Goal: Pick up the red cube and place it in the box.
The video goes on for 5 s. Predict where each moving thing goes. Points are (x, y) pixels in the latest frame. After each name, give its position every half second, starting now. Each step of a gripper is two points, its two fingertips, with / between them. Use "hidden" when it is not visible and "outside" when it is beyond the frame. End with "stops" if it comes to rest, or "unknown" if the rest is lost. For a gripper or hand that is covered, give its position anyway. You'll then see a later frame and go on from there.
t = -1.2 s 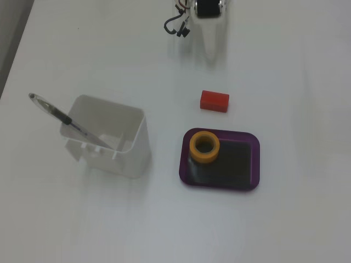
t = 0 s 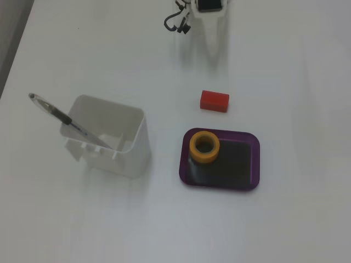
red block: (214, 101) (214, 101) (214, 101) (215, 100) (226, 89) (268, 81) (275, 124) (261, 132) (247, 141) (236, 148) (236, 148)
gripper: (211, 52)/(211, 52) (215, 55)/(215, 57) (217, 88)/(216, 99) (214, 91)/(212, 105) (216, 94)/(215, 97) (267, 80)/(269, 82) (263, 135)/(265, 137) (241, 148)/(242, 151) (241, 146)/(242, 150) (240, 133)/(242, 144) (244, 29)/(246, 34)

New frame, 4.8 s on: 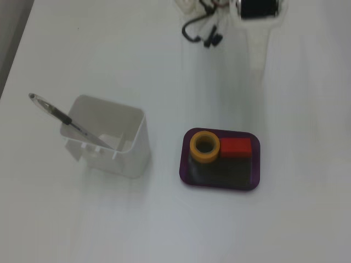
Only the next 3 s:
gripper: (252, 78)/(255, 85) (232, 10)/(233, 17) (220, 40)/(221, 44) (206, 57)/(205, 61) (205, 56)/(205, 57) stops

